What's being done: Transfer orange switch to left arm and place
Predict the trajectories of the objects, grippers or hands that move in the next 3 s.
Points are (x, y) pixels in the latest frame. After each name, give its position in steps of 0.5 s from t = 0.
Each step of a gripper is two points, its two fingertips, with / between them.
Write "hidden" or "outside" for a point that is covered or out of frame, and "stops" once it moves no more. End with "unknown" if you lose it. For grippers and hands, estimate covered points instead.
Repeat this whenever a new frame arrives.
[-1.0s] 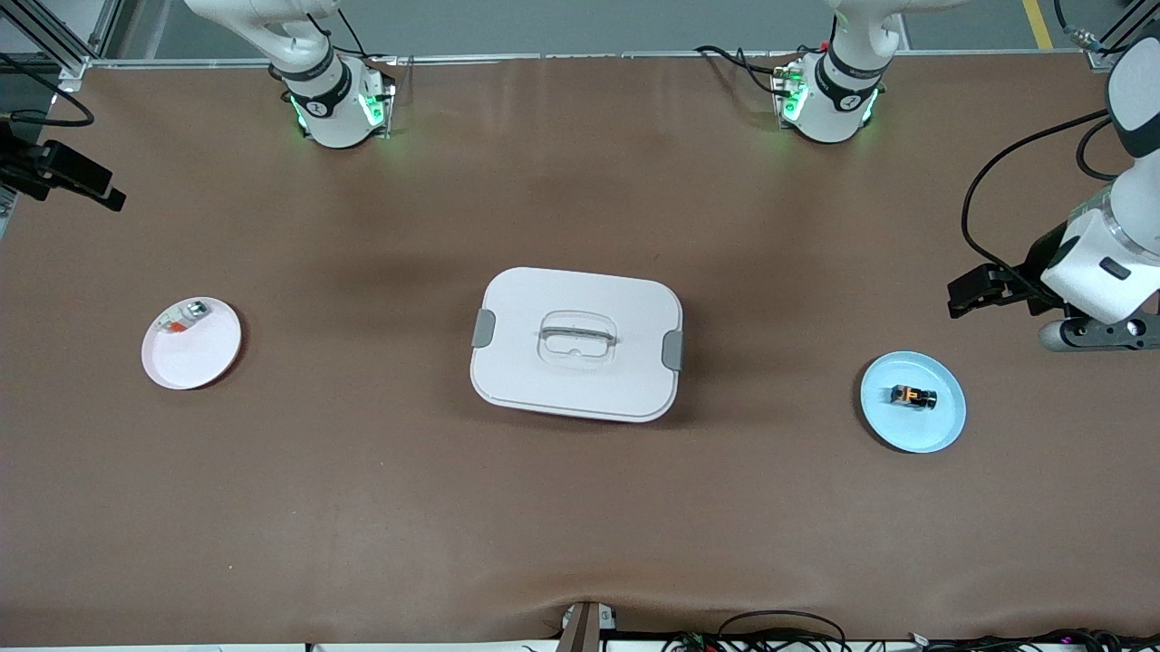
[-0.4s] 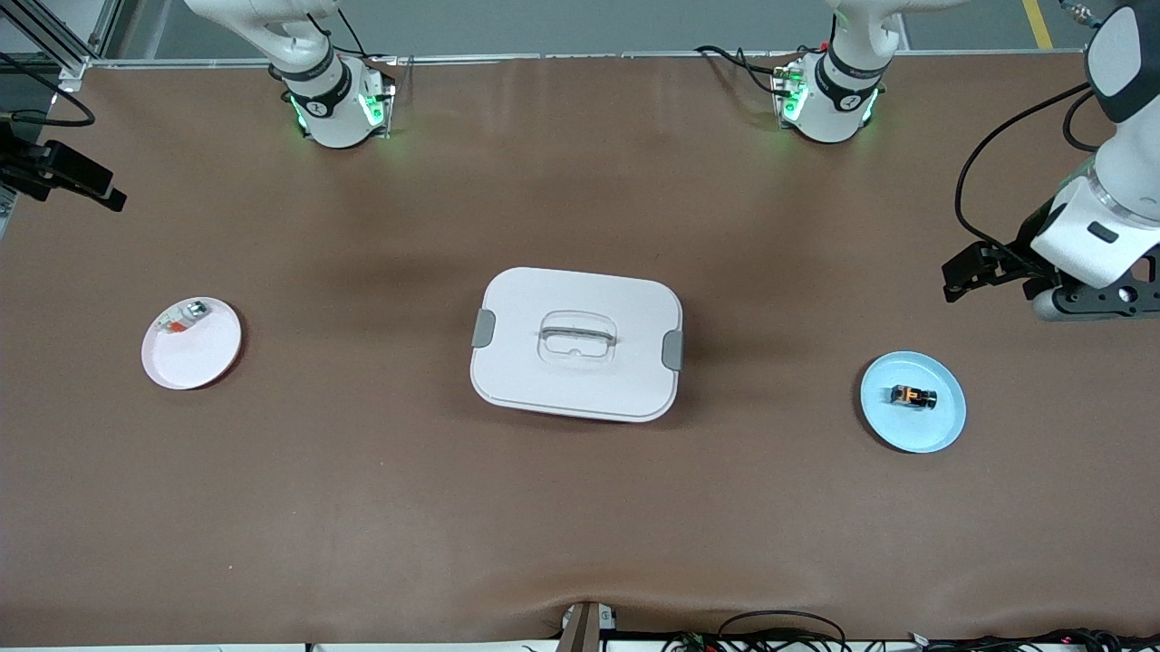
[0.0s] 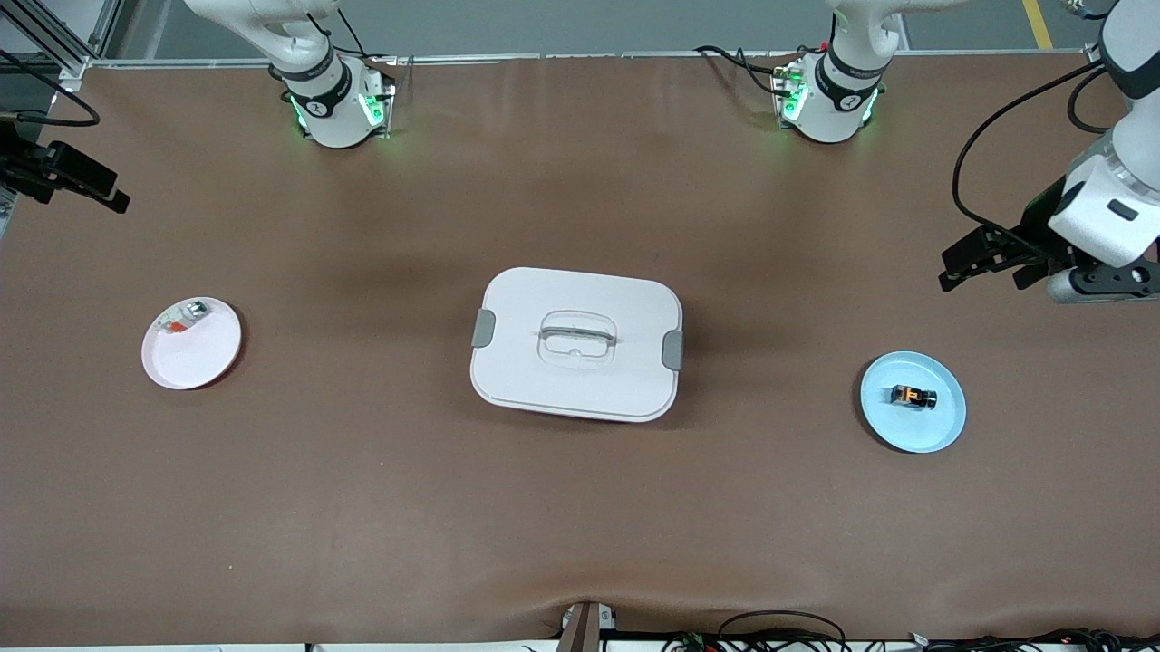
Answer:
robot's left gripper: (945, 285)/(1013, 284) (957, 280)/(1027, 278) (962, 269)/(1034, 267) (963, 270)/(1034, 268) (969, 270)/(1042, 268) stops

